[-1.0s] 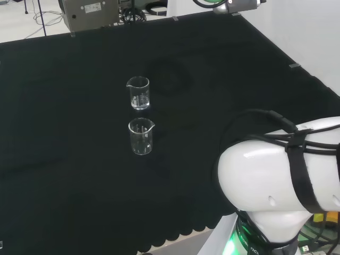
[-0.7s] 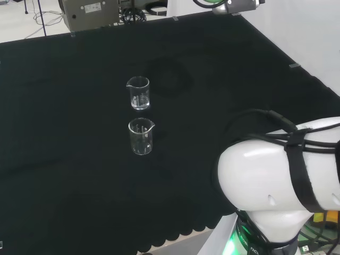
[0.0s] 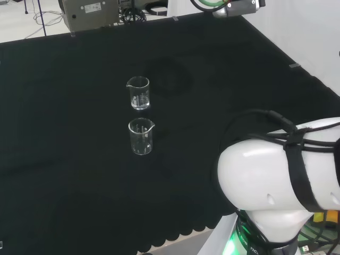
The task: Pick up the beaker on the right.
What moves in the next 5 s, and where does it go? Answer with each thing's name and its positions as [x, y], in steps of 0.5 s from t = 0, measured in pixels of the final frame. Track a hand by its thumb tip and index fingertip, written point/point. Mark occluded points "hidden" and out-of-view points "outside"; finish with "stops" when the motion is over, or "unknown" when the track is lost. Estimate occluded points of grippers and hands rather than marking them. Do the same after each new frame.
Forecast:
white and black robot hand: outside [171, 5]/[173, 0] [167, 22]/[170, 1] [164, 43]/[171, 19] [157, 50]/[164, 26] [150, 64]/[154, 41] [143, 79]/[143, 56] [141, 84]/[138, 60] [138, 89]/[134, 65] [137, 90]/[134, 66] [136, 93]/[132, 70]

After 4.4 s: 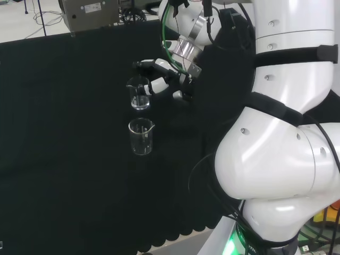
glass beaker with clear liquid: [139, 93] [139, 93] [139, 93] [139, 93] [139, 93] [139, 93] [139, 93] [139, 94] [139, 94] [143, 85] [147, 76]
white and black robot hand: [138, 90]/[134, 66] [136, 92]/[133, 69] [135, 95]/[131, 72] [134, 96]/[130, 76] [133, 97]/[129, 78] [132, 96]/[128, 78] [131, 97]/[128, 79] [132, 99]/[129, 82] [131, 100]/[129, 84] [135, 92]/[132, 74] [138, 84]/[135, 65]

